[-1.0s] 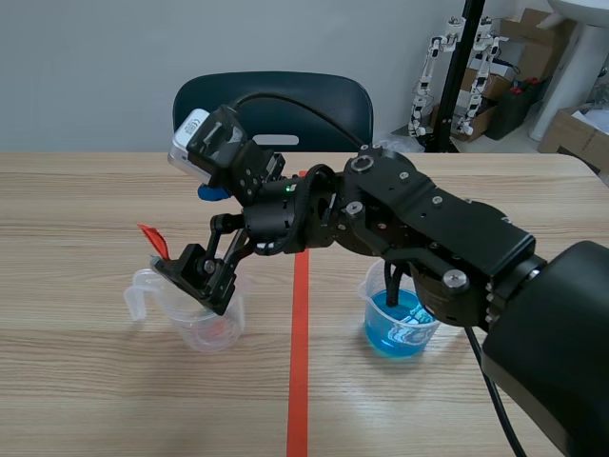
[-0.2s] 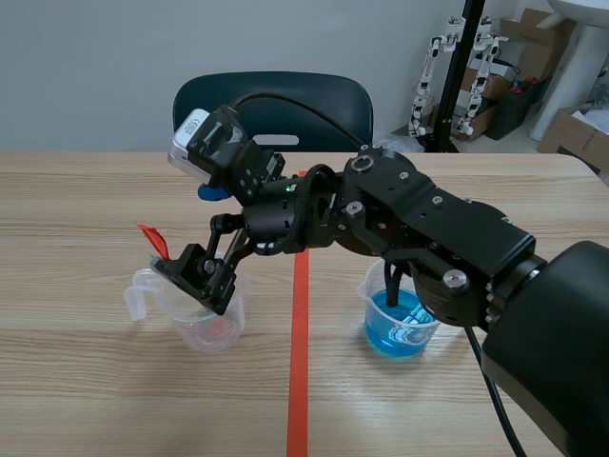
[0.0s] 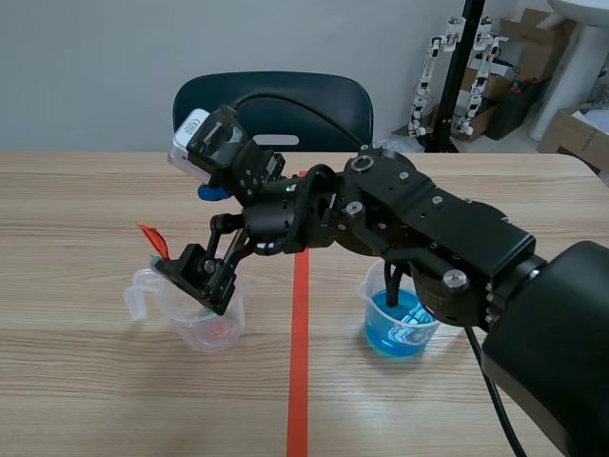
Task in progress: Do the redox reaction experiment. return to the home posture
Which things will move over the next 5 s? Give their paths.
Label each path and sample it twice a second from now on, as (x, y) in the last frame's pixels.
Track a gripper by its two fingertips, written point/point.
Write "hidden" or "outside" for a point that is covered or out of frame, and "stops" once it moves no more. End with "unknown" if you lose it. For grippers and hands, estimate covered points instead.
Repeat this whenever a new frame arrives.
metal strip with red tab: (181, 273) (181, 273) (181, 273) (173, 278) (166, 311) stops
robot's left gripper: outside outside outside outside/(70, 437) outside/(83, 378) outside/(59, 351) outside/(23, 337) outside/(15, 304) (30, 181)/(107, 269) (44, 160)/(124, 253) (43, 158)/(123, 251)
robot's right gripper: (162, 257)/(206, 193) (162, 257)/(206, 193) (157, 253)/(203, 189) (123, 237)/(174, 169) (140, 229)/(195, 125) (338, 123)/(421, 53) (463, 122)/(579, 49) (489, 165)/(604, 96) (491, 215)/(597, 145) (491, 270)/(590, 196) (493, 272)/(591, 199)

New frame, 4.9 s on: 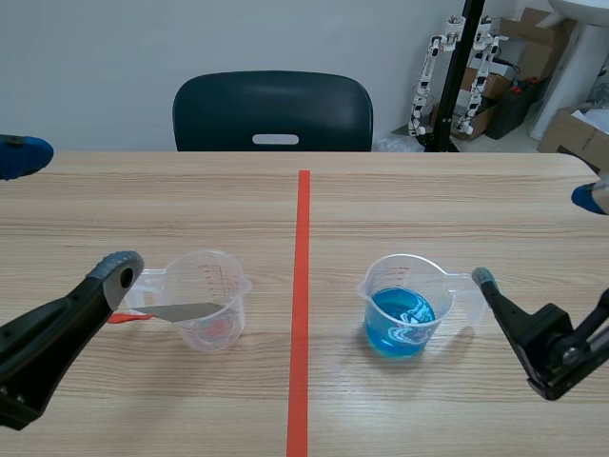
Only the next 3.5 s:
robot's left gripper: (42, 158)/(123, 251) (48, 160)/(125, 256) (68, 173)/(142, 271) stops

